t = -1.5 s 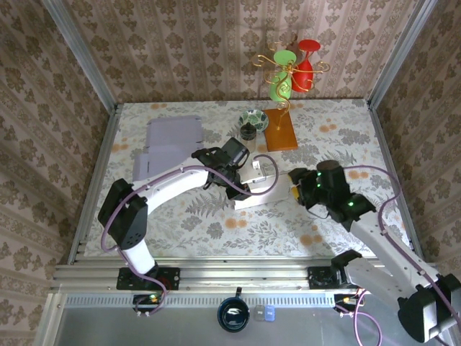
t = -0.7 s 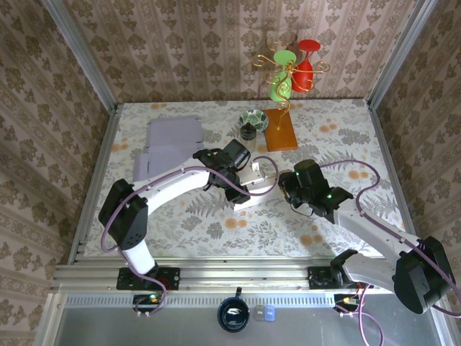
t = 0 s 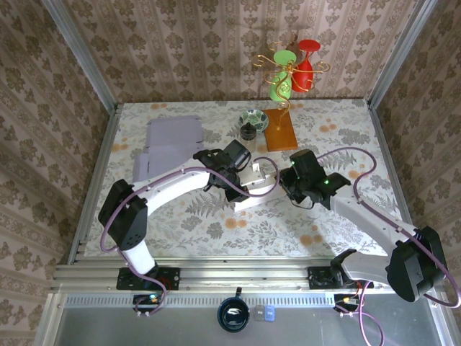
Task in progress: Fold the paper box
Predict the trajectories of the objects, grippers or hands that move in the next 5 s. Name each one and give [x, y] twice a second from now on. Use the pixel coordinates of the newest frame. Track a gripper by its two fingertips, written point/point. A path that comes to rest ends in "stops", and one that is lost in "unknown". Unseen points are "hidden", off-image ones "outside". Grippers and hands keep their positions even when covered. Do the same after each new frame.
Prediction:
white paper box: [261, 192] [256, 195] [252, 197] stops
robot's left gripper: [243, 191]/[245, 196] [239, 191]/[240, 197] [234, 195]/[235, 200] [234, 195]/[235, 201] [234, 195]/[235, 201] [234, 194]/[235, 200] [234, 193]/[236, 198] [234, 193]/[236, 198] [227, 180]/[234, 192] [215, 181]/[223, 189] [213, 184]/[219, 190]
robot's right gripper: [279, 179]/[284, 186] [297, 165]/[305, 167] [283, 179]/[291, 176] [280, 180]/[285, 178] [282, 179]/[284, 178] [282, 178]/[282, 178] stops

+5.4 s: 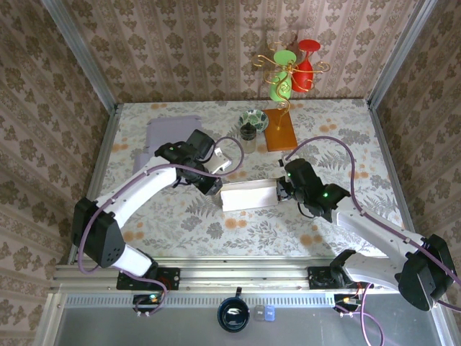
robot's left gripper: [215, 186]/[218, 189] [218, 186]/[218, 186] [219, 185]/[220, 185] [221, 183]/[222, 183] [221, 183]/[222, 183] [222, 183]/[222, 183] [222, 185]/[222, 185] [224, 191]/[224, 191] stops
robot's right gripper: [280, 181]/[280, 181] [280, 181]/[281, 180] [280, 181]/[281, 181] [281, 181]/[281, 181] [281, 181]/[281, 181] [281, 181]/[281, 181] [281, 181]/[281, 181] [282, 179]/[297, 186] [287, 179]/[291, 196] [285, 182]/[286, 194] [285, 184]/[285, 192]

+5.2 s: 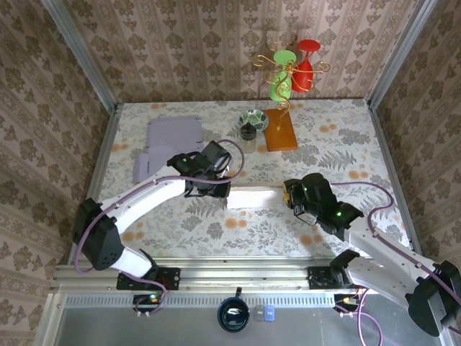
robot's left gripper: [224, 191]/[226, 192] [212, 183]/[221, 180] [222, 188]/[228, 183] [222, 188]/[226, 185] [224, 190]/[226, 188] [225, 190]/[226, 190] [227, 190]/[227, 190] [227, 191]/[228, 191] [231, 192]/[232, 192] [234, 194]/[235, 194] [222, 193]/[228, 192]

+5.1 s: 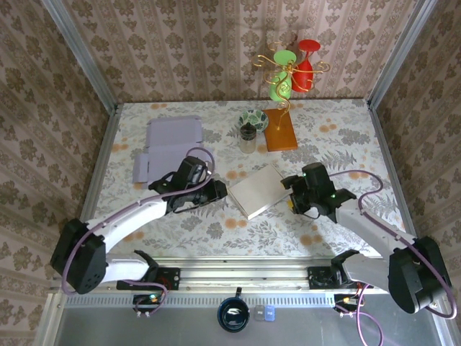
white paper box: [261, 191] [261, 191] [269, 184] [288, 175] [311, 166] [315, 166] stops
lavender unfolded paper box: [174, 153] [174, 153] [174, 153] [174, 153] [174, 153] [174, 153] [174, 153] [182, 159] [197, 172] [212, 184] [215, 187]
robot's left gripper: [221, 195]/[227, 192] [235, 209]/[241, 203] [246, 203]/[249, 201] [275, 185]/[276, 184] [294, 176]/[296, 174] [285, 179]/[290, 175] [214, 160]/[218, 157] [165, 172]/[168, 169] [186, 191]/[188, 189] [217, 210]/[218, 209] [187, 175]/[188, 173]
robot's right gripper: [283, 185]/[288, 201] [280, 172]/[290, 185] [285, 177]/[295, 189] [297, 180]/[308, 192] [306, 188]/[316, 200] [307, 184]/[317, 196] [287, 168]/[296, 178] [260, 171]/[270, 180] [266, 181]/[274, 192] [271, 190]/[276, 201] [265, 192]/[270, 201]

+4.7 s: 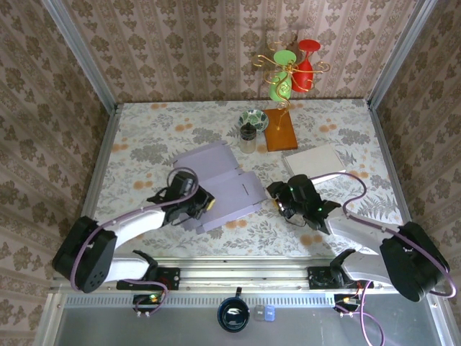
lavender unfolded paper box: [215, 187] [215, 187] [215, 187] [216, 187] [216, 183] [218, 174] [221, 171] stops
robot's left gripper: [212, 201]/[213, 199] [186, 171]/[187, 170] [188, 180]/[189, 179] [189, 181]/[190, 180] [189, 179]/[193, 177] [217, 193]/[225, 199] [212, 199]/[219, 208] [206, 195]/[215, 210] [209, 193]/[217, 209] [209, 196]/[219, 217] [208, 197]/[212, 204]
robot's right gripper: [268, 189]/[274, 200] [263, 194]/[268, 203] [260, 192]/[264, 200] [259, 192]/[261, 197] [260, 192]/[261, 192] [262, 175]/[262, 175] [265, 170]/[265, 171] stops

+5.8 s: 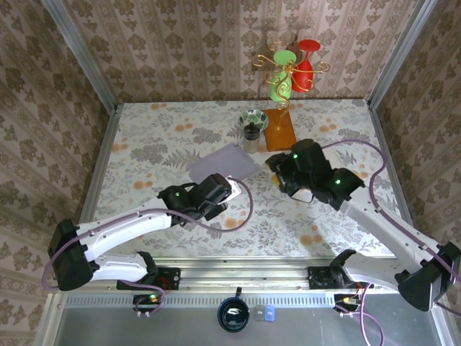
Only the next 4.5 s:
lavender unfolded paper box: [225, 173] [224, 173] [224, 173] [224, 173] [225, 170] [229, 167] [234, 177] [240, 188] [245, 199] [246, 200]
robot's left gripper: [216, 195]/[216, 195] [221, 192]/[222, 193] [221, 191]/[221, 192] [220, 192]/[221, 192] [217, 183]/[224, 193] [201, 140]/[219, 151] [184, 132]/[194, 130] [194, 176]/[205, 175] [195, 189]/[205, 190] [191, 186]/[197, 187]
robot's right gripper: [268, 164]/[274, 176] [246, 168]/[250, 177] [248, 170]/[250, 174] [248, 172]/[249, 174] [249, 172]/[249, 173] [251, 157]/[251, 158] [250, 145]/[250, 145] [244, 154]/[245, 155] [245, 160]/[245, 161] [242, 160]/[242, 161]

